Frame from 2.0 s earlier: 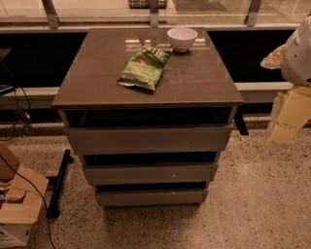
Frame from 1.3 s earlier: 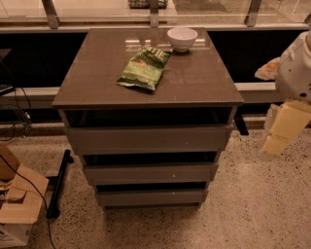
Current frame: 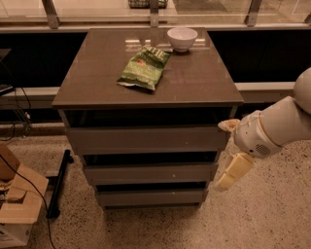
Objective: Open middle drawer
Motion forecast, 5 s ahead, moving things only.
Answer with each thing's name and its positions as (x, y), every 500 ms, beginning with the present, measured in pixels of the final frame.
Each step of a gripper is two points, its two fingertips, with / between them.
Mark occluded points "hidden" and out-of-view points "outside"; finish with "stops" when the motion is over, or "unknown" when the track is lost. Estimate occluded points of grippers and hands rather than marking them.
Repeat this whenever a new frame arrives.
robot gripper: (219, 189)/(219, 125) (213, 189)/(220, 127) (198, 197)/(215, 141) (186, 199)/(209, 152) (179, 194)/(205, 158) (176, 191)/(201, 159) (175, 191)/(200, 160) (172, 189)/(198, 161) (171, 184)/(195, 161) (170, 180)/(192, 160) (173, 179)/(190, 162)

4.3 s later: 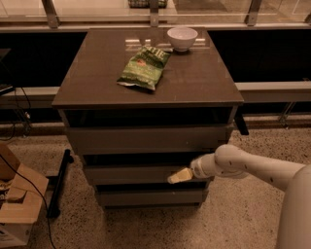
gray drawer: (151, 173) (150, 174) (150, 175) (150, 176) stops
robot gripper: (170, 180)/(192, 160) (172, 179)/(191, 161) (174, 178)/(190, 163) (174, 178)/(189, 164) (168, 182)/(189, 163) (169, 186)/(188, 165) (174, 183)/(187, 169) (175, 185)/(187, 172) (175, 185)/(187, 173) (175, 185)/(186, 172) (172, 192)/(185, 172)

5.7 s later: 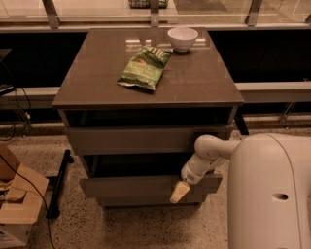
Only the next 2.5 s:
gray drawer: (151, 179) (150, 181) (150, 184) (150, 183) (150, 183) (150, 187)
robot gripper: (173, 201)/(185, 174) (175, 196)/(184, 180) (176, 198)/(184, 185) (174, 202)/(183, 183) (172, 219)/(181, 182) (173, 225)/(182, 189)

